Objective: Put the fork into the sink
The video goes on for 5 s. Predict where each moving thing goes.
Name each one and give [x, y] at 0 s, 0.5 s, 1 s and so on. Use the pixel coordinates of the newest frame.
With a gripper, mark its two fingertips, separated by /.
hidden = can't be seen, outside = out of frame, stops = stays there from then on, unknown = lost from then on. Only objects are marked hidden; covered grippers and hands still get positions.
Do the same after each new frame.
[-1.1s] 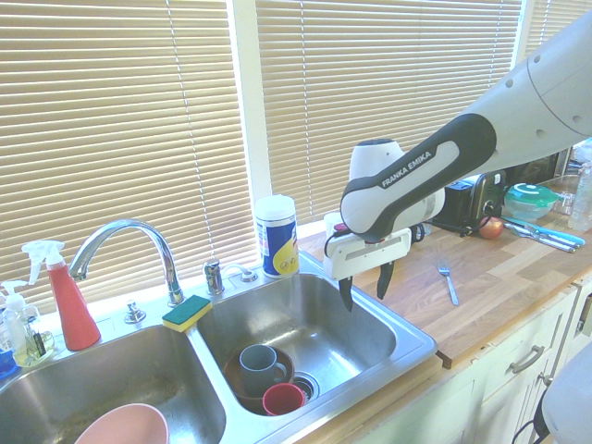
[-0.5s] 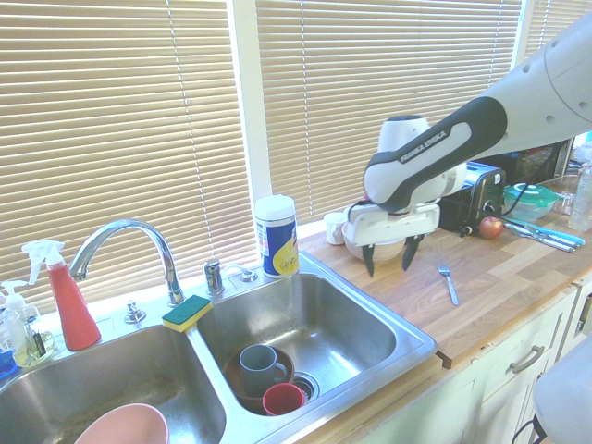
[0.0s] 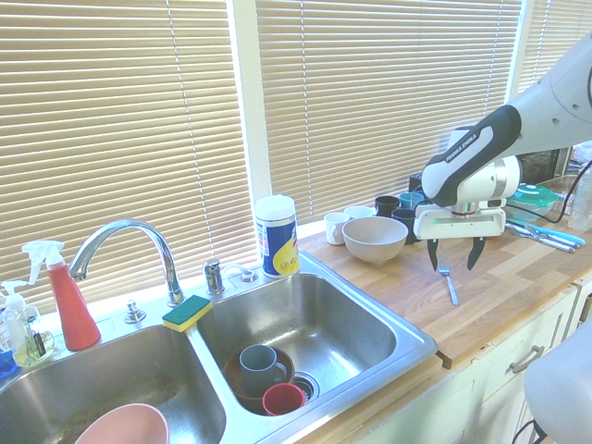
silver fork: [449, 282] [449, 282] [449, 282] [448, 282] [442, 277] [410, 237] [360, 277] [313, 317] [307, 352] [308, 371] [303, 378]
robot gripper: [435, 271]/[469, 270] [437, 279]/[469, 279] [438, 283]/[462, 284] [441, 284]/[454, 285] [441, 278]/[445, 278] [410, 238]/[414, 238] [359, 277]/[363, 276] [310, 316]/[315, 315] [304, 352]/[309, 350] [305, 372]/[309, 369] [296, 382]/[307, 377]

